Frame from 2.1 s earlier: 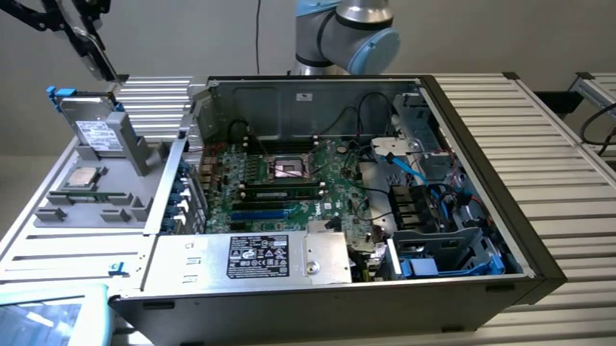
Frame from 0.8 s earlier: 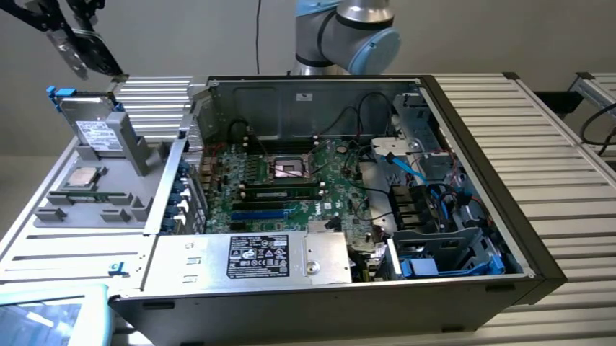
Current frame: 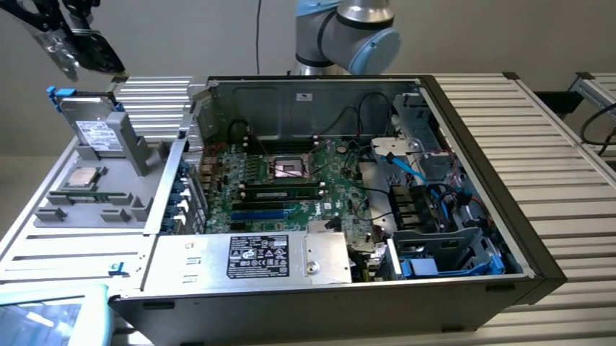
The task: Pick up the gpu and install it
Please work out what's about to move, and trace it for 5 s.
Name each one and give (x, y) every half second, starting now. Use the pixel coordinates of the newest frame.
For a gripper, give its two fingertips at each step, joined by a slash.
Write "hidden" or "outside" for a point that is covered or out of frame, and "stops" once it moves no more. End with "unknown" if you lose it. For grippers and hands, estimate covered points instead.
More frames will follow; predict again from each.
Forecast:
graphics card: (78, 51) (74, 51) (70, 52) (66, 52) (62, 53) (58, 53) (54, 53) (50, 52) (45, 53) (43, 55) (49, 59)
gripper: (88, 43)/(76, 50) (85, 43)/(74, 50) (82, 43)/(71, 51) (78, 43)/(69, 51) (74, 44)/(66, 52) (70, 44)/(63, 52) (67, 44)/(60, 53) (62, 43)/(55, 52) (53, 43)/(45, 51) (50, 46)/(41, 53) (49, 46)/(41, 53)

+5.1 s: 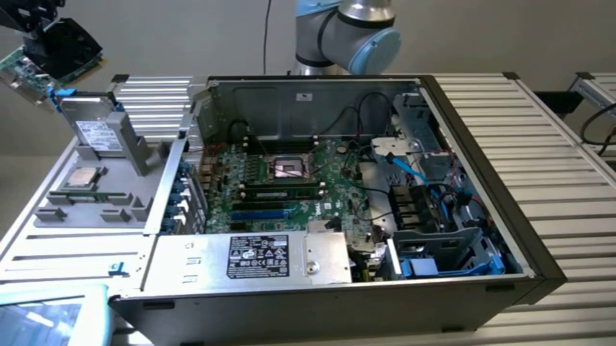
graphics card: (50, 60) (50, 60) (50, 60) (48, 60) (47, 60) (46, 59) (42, 59) (39, 58) (35, 56) (25, 52) (15, 47)
gripper: (49, 46)/(41, 53) (49, 46)/(41, 53) (47, 45)/(39, 53) (45, 45)/(37, 52) (45, 45)/(37, 52) (45, 45)/(37, 52) (41, 44)/(33, 51) (40, 44)/(31, 50) (35, 42)/(27, 49) (26, 38)/(17, 45) (16, 34)/(7, 40)

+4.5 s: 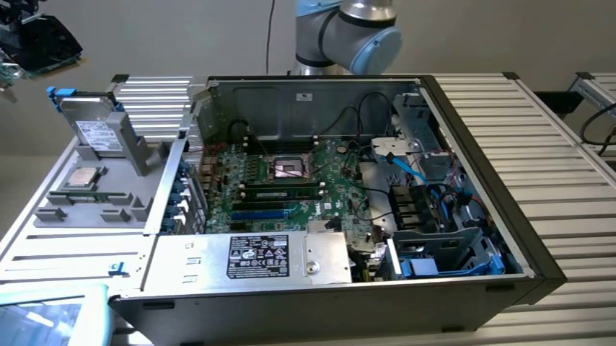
graphics card: (25, 52) (15, 47) (8, 43) (3, 39) (2, 35) (1, 31) (3, 28) (9, 25) (15, 23) (20, 20) (31, 18)
gripper: (26, 38)/(17, 45) (16, 34)/(7, 40) (6, 28)/outside (1, 26)/outside outside outside (1, 16)/outside (8, 13)/outside (17, 11)/(7, 16) (21, 7)/(11, 12) (26, 5)/(16, 10)

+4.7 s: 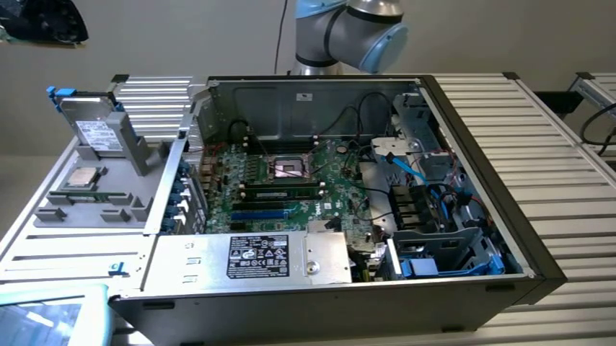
graphics card: (22, 18) (37, 18) (51, 17) (65, 16) (80, 16) (96, 16) (112, 16) (129, 16) (143, 16) (159, 17) (175, 17)
gripper: (24, 5)/(14, 11) (31, 5)/(22, 10) (50, 5)/(41, 10) (69, 4)/(61, 10) (89, 4)/(81, 10) (107, 4)/(100, 10) (125, 4)/(119, 10) (141, 4)/(136, 10) (157, 4)/(152, 10) (172, 4)/(168, 10) (188, 4)/(184, 10)

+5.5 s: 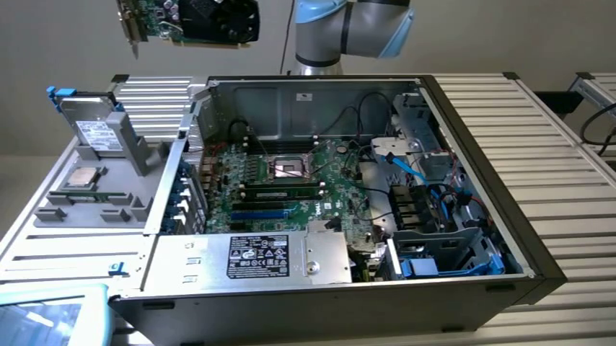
graphics card: (191, 17) (203, 18) (218, 18) (233, 19) (246, 20) (258, 22) (262, 28) (265, 35) (266, 40) (268, 44) (268, 47)
gripper: (203, 4)/(200, 10) (218, 4)/(216, 10) (233, 5)/(231, 10) (247, 5)/(246, 11) (259, 6)/(259, 12) (271, 8)/(271, 14) (275, 15)/(276, 20) (277, 23)/(278, 29) (279, 28)/(280, 34) (280, 31)/(282, 37) (281, 34)/(281, 40)

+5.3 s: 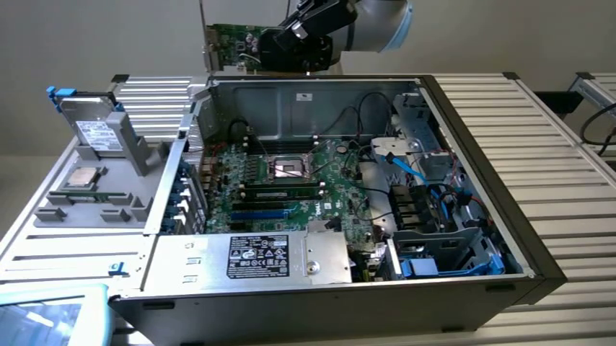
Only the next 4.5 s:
graphics card: (269, 49) (269, 51) (269, 52) (269, 52) (269, 54) (269, 62) (269, 72) (269, 81) (269, 88) (269, 96)
gripper: (281, 37)/(281, 43) (281, 41)/(281, 47) (281, 41)/(281, 47) (281, 41)/(281, 47) (281, 43)/(281, 49) (282, 52)/(282, 59) (282, 62)/(282, 69) (283, 71)/(283, 78) (283, 78)/(283, 86) (283, 86)/(283, 94)

